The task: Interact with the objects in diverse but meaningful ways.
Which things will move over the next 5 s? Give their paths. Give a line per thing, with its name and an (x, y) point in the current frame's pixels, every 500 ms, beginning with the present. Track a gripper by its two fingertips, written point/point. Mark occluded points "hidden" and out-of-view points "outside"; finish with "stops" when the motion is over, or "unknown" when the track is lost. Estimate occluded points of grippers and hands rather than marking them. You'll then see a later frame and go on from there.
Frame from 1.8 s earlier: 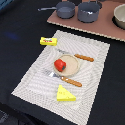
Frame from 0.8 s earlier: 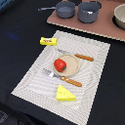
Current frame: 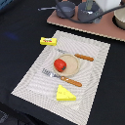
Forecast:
gripper: (98, 17)/(90, 6) (87, 36)/(88, 24) (76, 52)/(83, 40) (63, 64)/(75, 52) (57, 65)/(72, 55) (56, 66)/(71, 57) (56, 68)/(71, 59) (57, 71)/(71, 62) (58, 72)/(68, 66) (59, 72)/(67, 66) (69, 66)/(77, 60)

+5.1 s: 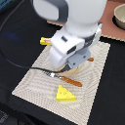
red toy tomato: hidden hidden (70, 17) (62, 10) (57, 5) (58, 2) (59, 1) (60, 0) (61, 0) (63, 0) (67, 4)
gripper: (71, 63)/(79, 57) (77, 39)/(84, 32) (73, 20)/(77, 14) (65, 12)/(69, 7) (61, 8)/(63, 3) (62, 4)/outside (63, 3)/outside (64, 3)/outside (65, 2)/outside outside (67, 0)/outside

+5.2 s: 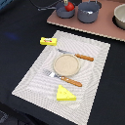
gripper: (67, 1)/outside outside outside outside (62, 8)/(69, 0) (55, 23)/(63, 14) (51, 35)/(59, 26) (49, 42)/(59, 32) (51, 51)/(63, 41) (59, 60)/(71, 48) (60, 69)/(74, 57)

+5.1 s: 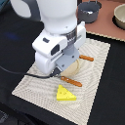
gripper: (59, 71)/(73, 59) (55, 78)/(68, 65) (58, 80)/(62, 63) (57, 85)/(55, 68) (61, 91)/(59, 73) (62, 96)/(62, 77) (60, 99)/(62, 80) (59, 101)/(63, 82) (59, 103)/(67, 86) (59, 102)/(66, 90) (60, 101)/(65, 91)

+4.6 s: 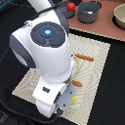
gripper: (59, 101)/(65, 91) (60, 102)/(66, 91) (62, 99)/(69, 87) (65, 84)/(72, 71) (74, 66)/(79, 54) (78, 59)/(81, 48) (72, 61)/(76, 51) (66, 65)/(70, 56) (64, 70)/(68, 60) (64, 71)/(68, 62) (66, 71)/(71, 57)

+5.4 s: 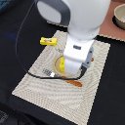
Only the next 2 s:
gripper: (74, 67)/(78, 51) (80, 55)/(85, 38) (72, 47)/(77, 30) (62, 39)/(68, 24) (58, 39)/(64, 24)

